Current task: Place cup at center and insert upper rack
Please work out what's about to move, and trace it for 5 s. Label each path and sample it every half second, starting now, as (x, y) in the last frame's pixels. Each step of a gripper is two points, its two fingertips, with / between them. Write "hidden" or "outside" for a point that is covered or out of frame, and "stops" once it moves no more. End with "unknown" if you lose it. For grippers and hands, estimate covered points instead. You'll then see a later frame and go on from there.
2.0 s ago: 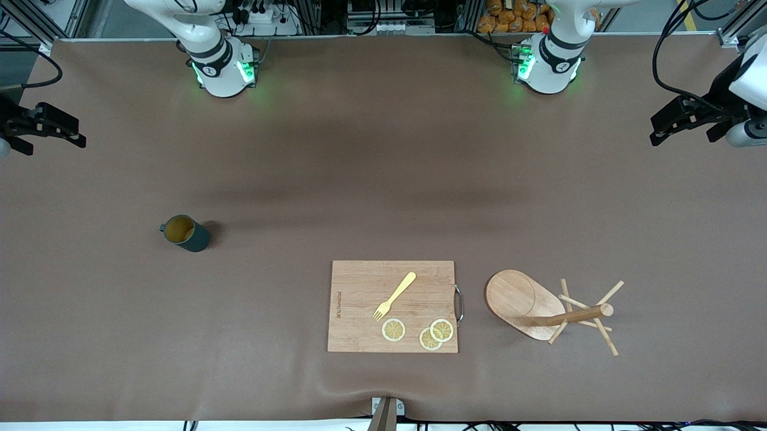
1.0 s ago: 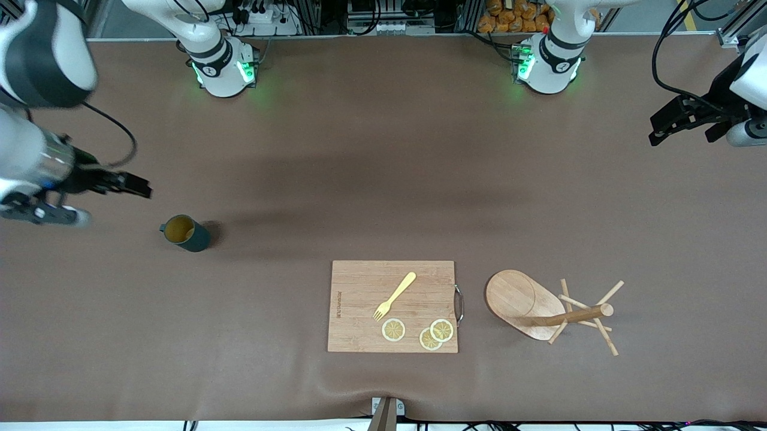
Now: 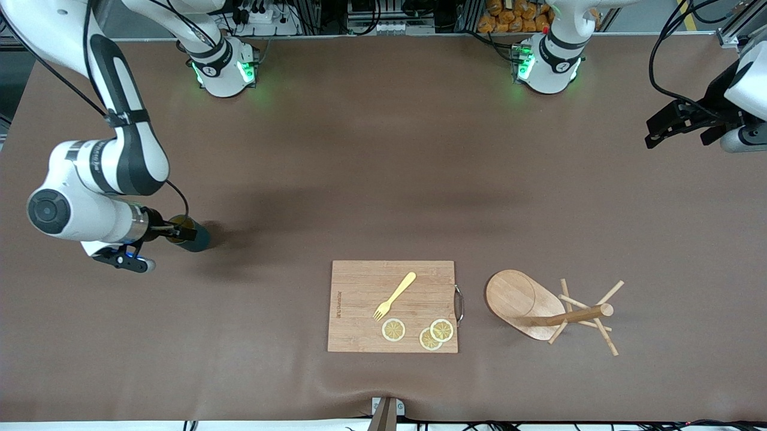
dark teal mug: (186, 232) (186, 232) (186, 232) (186, 232) (186, 232) (187, 236) (179, 231) (232, 216) (309, 186) (376, 156) (391, 151)
robot's left gripper: (649, 145)/(700, 141) (646, 145)/(697, 142) (645, 146)/(695, 142) (644, 146)/(695, 143) (644, 146)/(694, 143) (643, 146)/(693, 143) (641, 147)/(692, 144) (638, 148)/(687, 145) stops
robot's right gripper: (160, 225)/(192, 234) (173, 230)/(202, 240) (180, 232)/(200, 239) (183, 234)/(200, 240) (187, 237)/(198, 240) (192, 239)/(193, 239) (185, 234)/(186, 235) (240, 221)/(241, 221) (318, 193)/(319, 194) (389, 160)/(390, 160) (400, 151)/(400, 152)

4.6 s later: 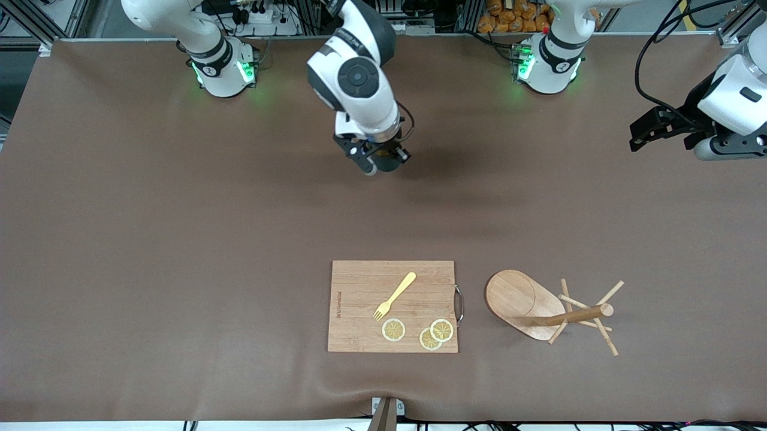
robot's left gripper: (633, 148)/(683, 145) (633, 148)/(683, 146) (633, 148)/(683, 146) (633, 148)/(683, 146) (633, 148)/(683, 146) (624, 147)/(674, 145) (572, 141)/(620, 134) (474, 135)/(517, 122) (398, 117)/(436, 100) (344, 108)/(374, 89) (339, 129)/(362, 109)
robot's right gripper: (393, 155)/(394, 156) (401, 151)/(402, 152) (404, 154)/(404, 155) (397, 149)/(411, 162) (386, 159)/(408, 179) (321, 191)/(350, 208) (204, 208)/(238, 217) (120, 173)/(161, 176) (95, 155)/(138, 157) (88, 154)/(131, 157) (87, 154)/(130, 157)

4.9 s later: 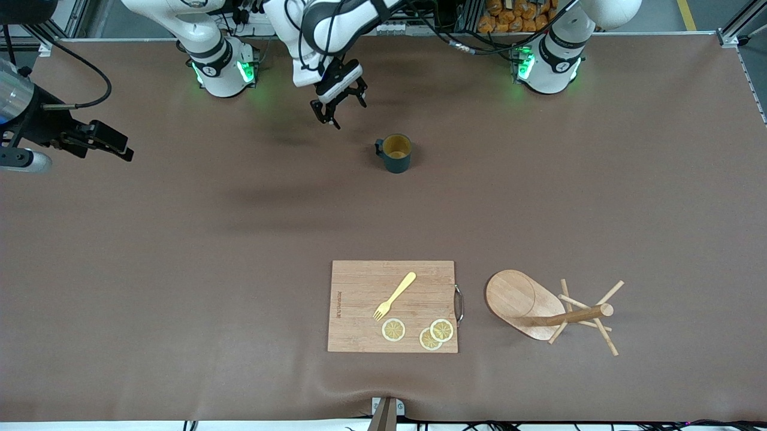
dark teal mug: (395, 153) (395, 153) (395, 153) (395, 153) (395, 153) (395, 153) (392, 153) (389, 155) (396, 166) (412, 183) (432, 201)
robot's left gripper: (339, 125)/(363, 105) (348, 141)/(368, 120) (357, 149)/(372, 126) (372, 154)/(384, 129) (375, 156)/(385, 133) (378, 154)/(386, 137) (381, 149)/(383, 143) (374, 150)/(376, 144) (373, 153)/(376, 147) (389, 163)/(392, 155) (414, 187)/(417, 178)

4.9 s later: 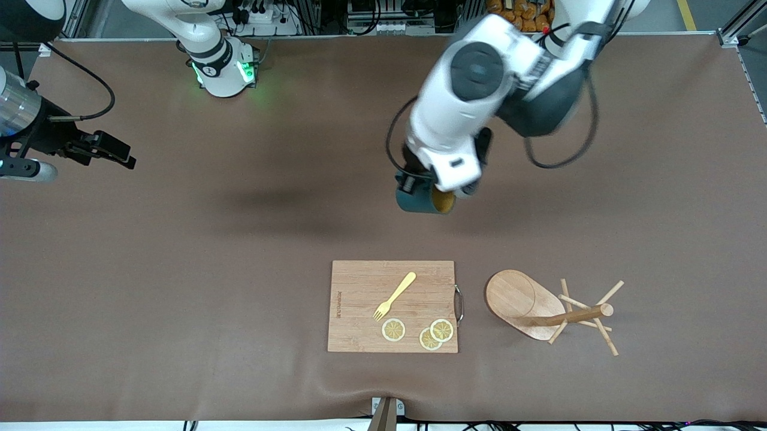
dark teal mug: (424, 196) (457, 217) (486, 241) (508, 259) (525, 270) (538, 275) (546, 277) (551, 282) (554, 287) (557, 288) (561, 293)
robot's left gripper: (404, 180)/(407, 172) (446, 204)/(449, 195) (486, 227)/(488, 218) (503, 248)/(504, 238) (527, 257)/(528, 248) (546, 263)/(546, 253) (555, 266)/(555, 256) (561, 272)/(560, 262) (564, 276)/(562, 267) (566, 277)/(564, 268) (571, 281)/(569, 271)

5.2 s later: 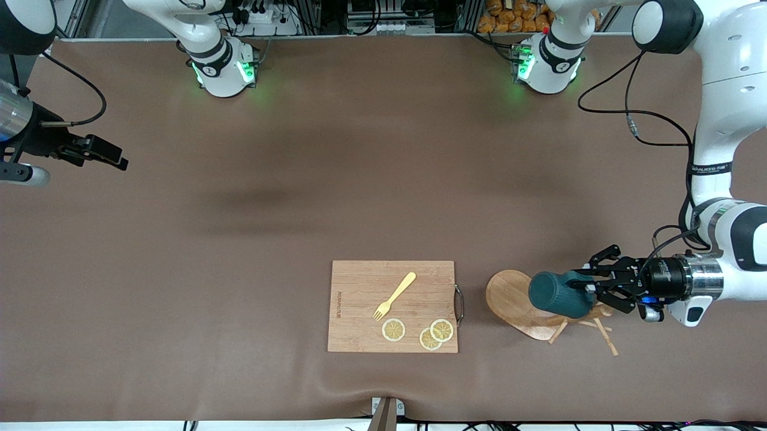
robot's left gripper: (572, 284)/(570, 275) (574, 288)/(571, 279) (573, 292)/(570, 278) (585, 307)/(575, 265) (605, 304)/(592, 259) (613, 281)/(601, 236) (599, 249)/(597, 209) (566, 219)/(580, 185) (551, 199)/(581, 175) (583, 194)/(620, 173) (632, 181)/(680, 172)
robot's right gripper: (84, 162)/(124, 166) (85, 163)/(125, 166) (84, 163)/(124, 166) (83, 165)/(124, 167) (81, 166)/(122, 168) (77, 168)/(118, 169) (77, 169)/(118, 170) (77, 169)/(118, 171) (76, 171)/(116, 173) (76, 173)/(116, 175) (54, 155)/(99, 156)

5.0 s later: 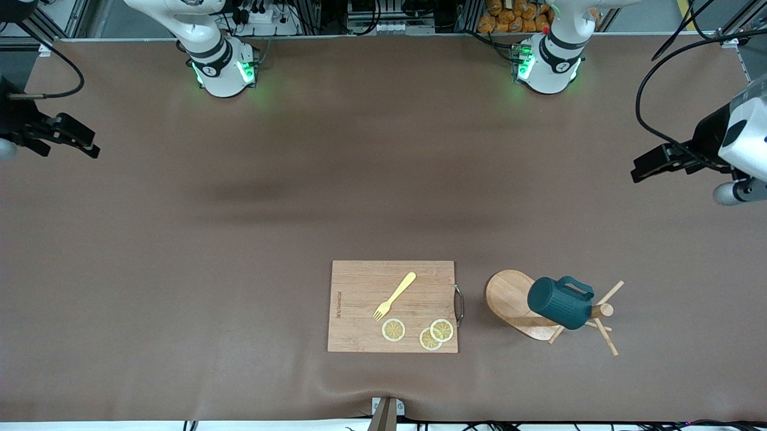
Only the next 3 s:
robot's left gripper: (634, 179)/(682, 170) (634, 163)/(681, 155) (662, 150)/(711, 142) (661, 141)/(710, 133) (653, 139)/(702, 132) stops
robot's right gripper: (51, 153)/(96, 155) (35, 150)/(81, 152) (58, 145)/(106, 144) (41, 147)/(90, 146) stops

